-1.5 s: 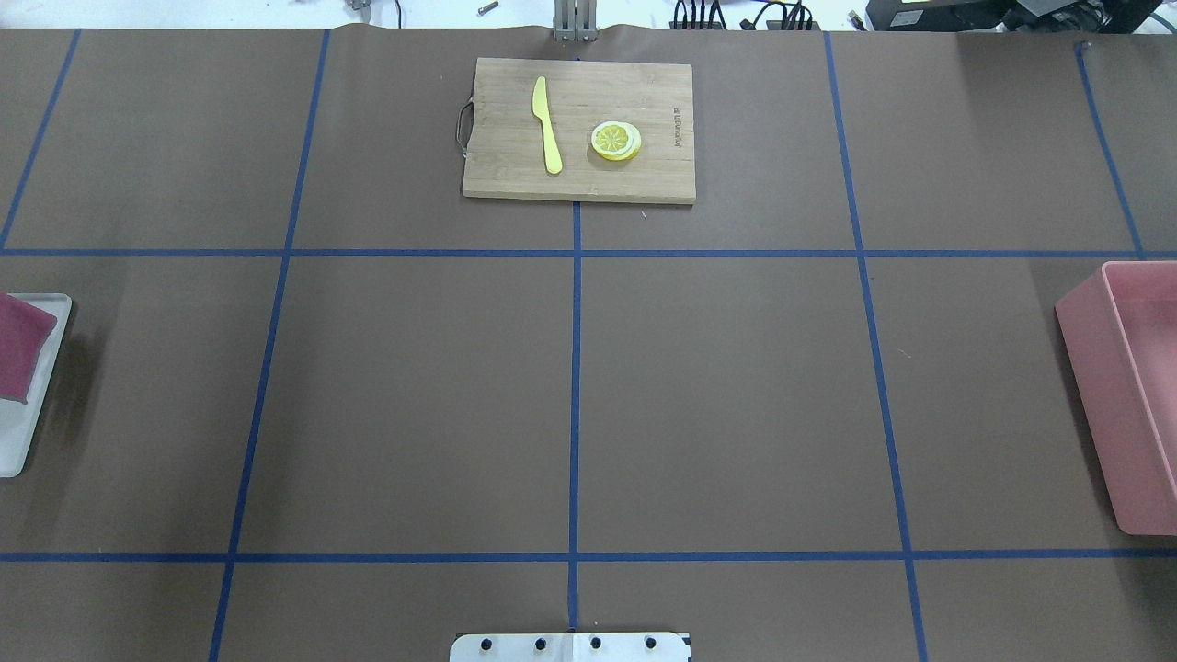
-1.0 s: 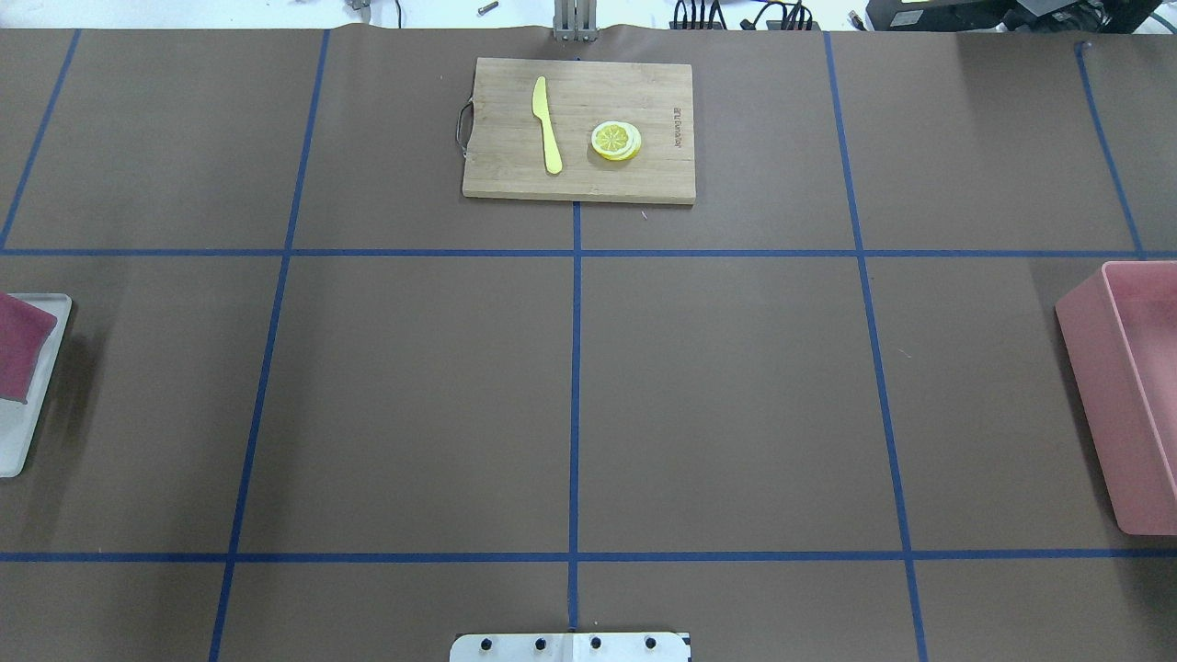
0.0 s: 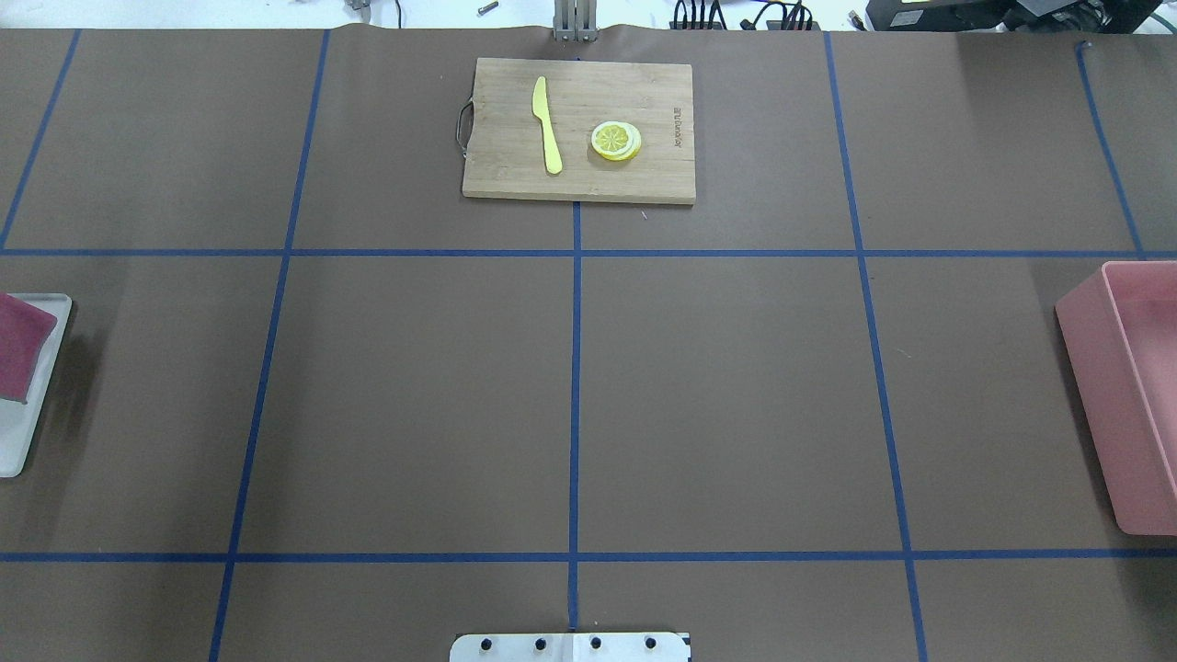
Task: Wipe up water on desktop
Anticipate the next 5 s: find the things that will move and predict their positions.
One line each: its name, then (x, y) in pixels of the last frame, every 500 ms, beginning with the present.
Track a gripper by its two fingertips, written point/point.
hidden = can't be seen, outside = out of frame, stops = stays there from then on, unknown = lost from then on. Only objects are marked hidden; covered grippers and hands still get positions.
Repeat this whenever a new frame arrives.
pink cloth: (18, 344) (18, 344) (18, 344) (18, 344) (18, 344) (18, 344) (20, 343) (21, 338) (26, 314) (93, 263) (320, 277)
robot's left gripper: outside outside outside outside outside outside outside outside outside (21, 232)/(24, 232) (331, 231)/(334, 229)

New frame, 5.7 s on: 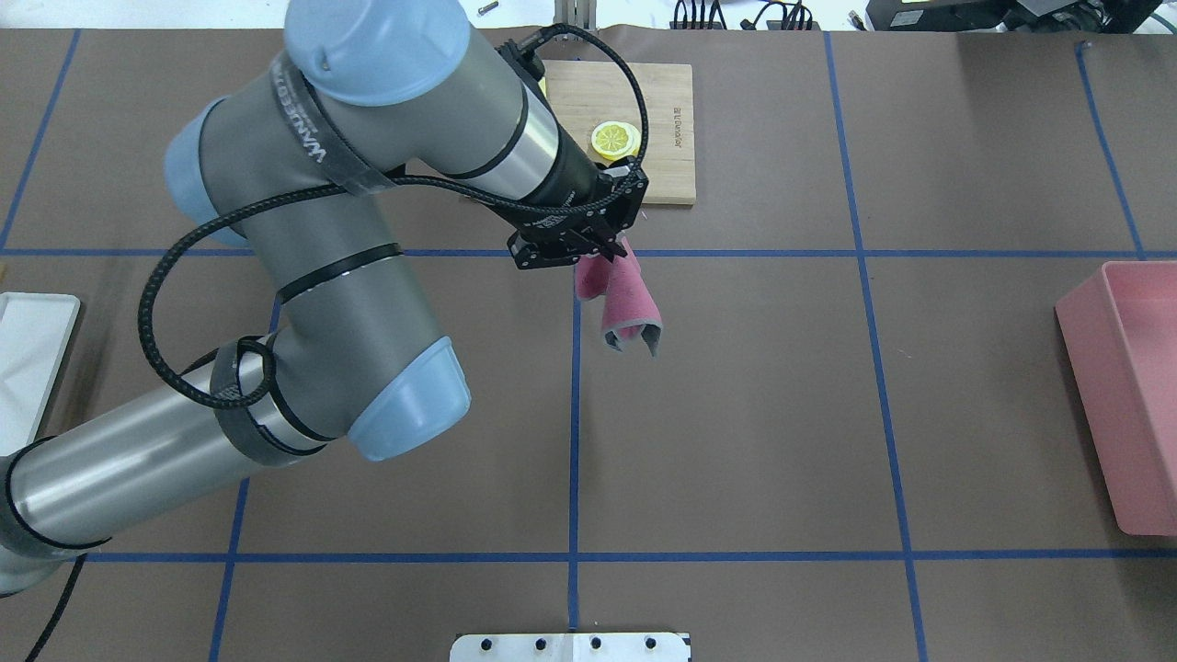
pink cloth: (622, 296) (659, 314) (690, 297) (712, 282) (725, 279) (737, 278) (748, 277) (755, 282) (760, 290) (738, 303) (688, 328)
robot's left gripper: (603, 246)/(606, 244) (653, 280)/(656, 278) (680, 254)/(682, 252) (701, 237)/(704, 235) (711, 236)/(713, 234) (722, 238)/(724, 235) (732, 237)/(734, 234) (742, 245)/(744, 243) (749, 249)/(751, 246) (752, 255)/(753, 253) (696, 251)/(722, 211)
robot's right gripper: outside (1006, 303)/(1038, 266) (910, 310)/(951, 262) (837, 314)/(888, 263) (796, 319)/(852, 267) (777, 320)/(836, 269) (770, 308)/(829, 258) (768, 293)/(827, 246) (776, 274)/(799, 256) (782, 268)/(785, 265) (776, 276)/(780, 274)

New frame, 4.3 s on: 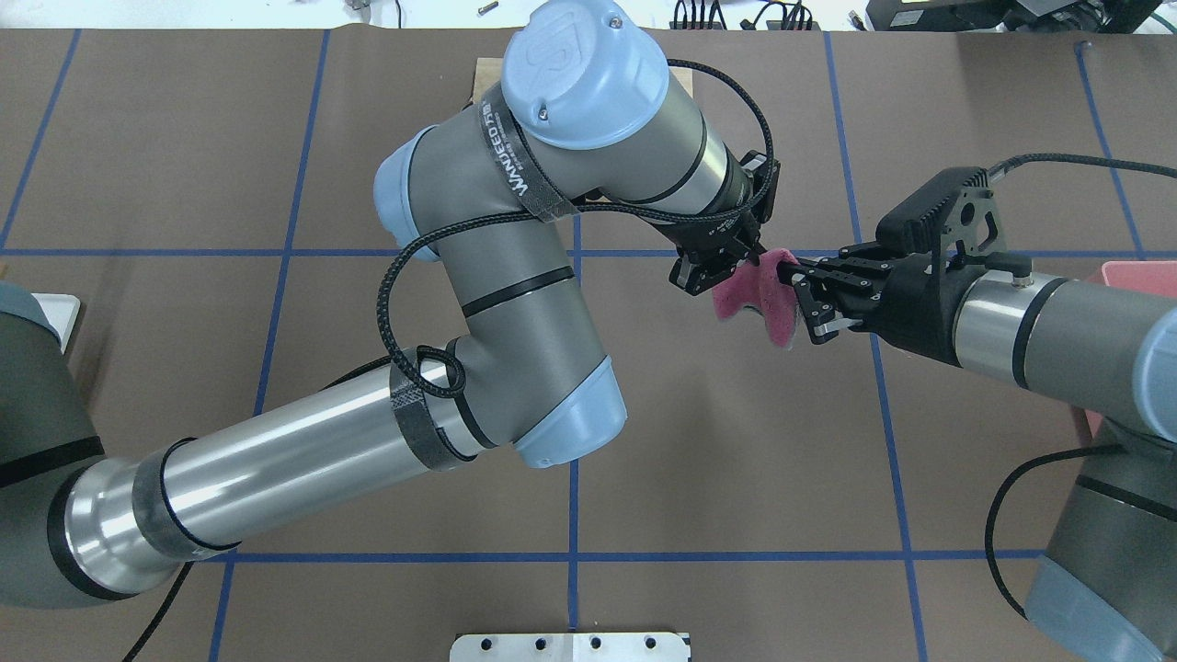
pink cloth: (760, 292) (710, 317) (660, 342) (611, 367) (650, 417) (750, 426) (792, 434) (678, 463) (682, 442) (717, 453) (706, 440)
robot's left gripper: (751, 254)/(753, 252) (742, 255)/(745, 250) (606, 206)/(651, 127) (448, 178)/(506, 100) (356, 174)/(422, 113) (284, 173)/(352, 125) (194, 167)/(263, 131) (164, 171)/(233, 140) (131, 190)/(201, 167) (58, 203)/(128, 184) (30, 209)/(100, 193)
robot's right gripper: (780, 269)/(787, 263) (781, 269)/(784, 266) (742, 305)/(746, 303) (625, 368)/(629, 368) (674, 409)/(678, 408) (845, 397)/(849, 397) (777, 406)/(780, 406) (637, 436)/(640, 436) (762, 411)/(766, 411) (735, 417)/(739, 417) (702, 407)/(706, 407)

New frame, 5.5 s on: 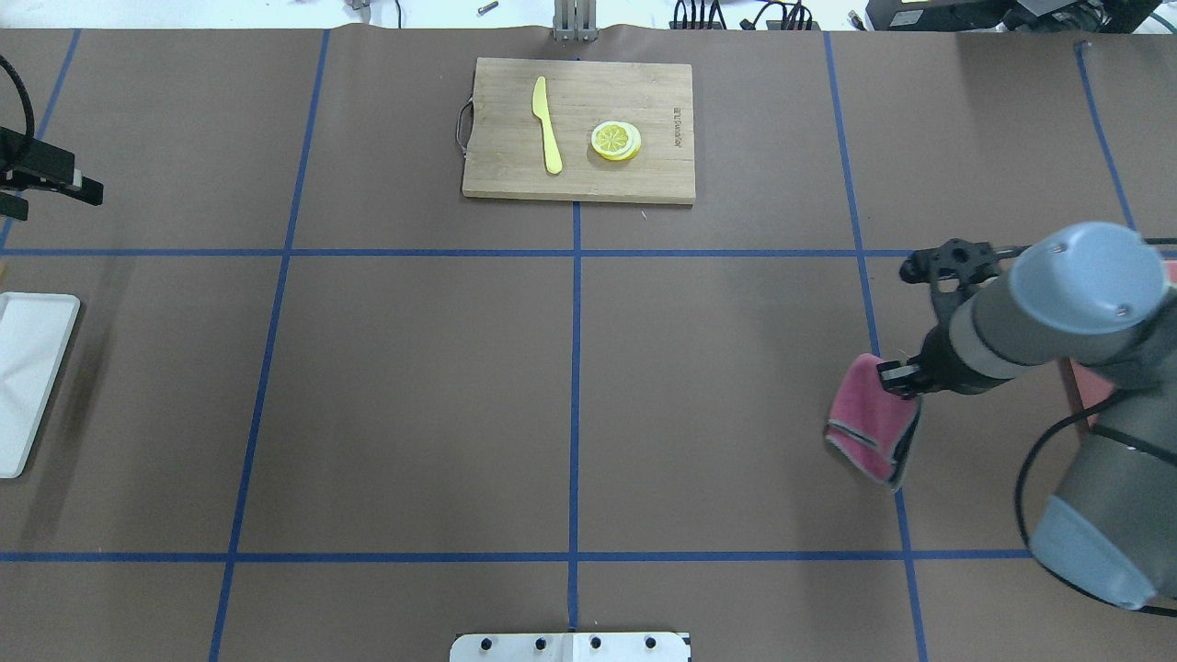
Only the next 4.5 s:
pink cloth: (874, 419) (982, 399) hidden (1170, 421) stops
robot's left gripper: (27, 210)/(97, 195) (24, 210)/(94, 196) (26, 209)/(95, 195) (24, 210)/(93, 196) outside outside outside outside outside outside
robot's right gripper: (900, 394)/(904, 393) (1155, 371)/(1159, 370) outside outside outside outside outside outside outside outside

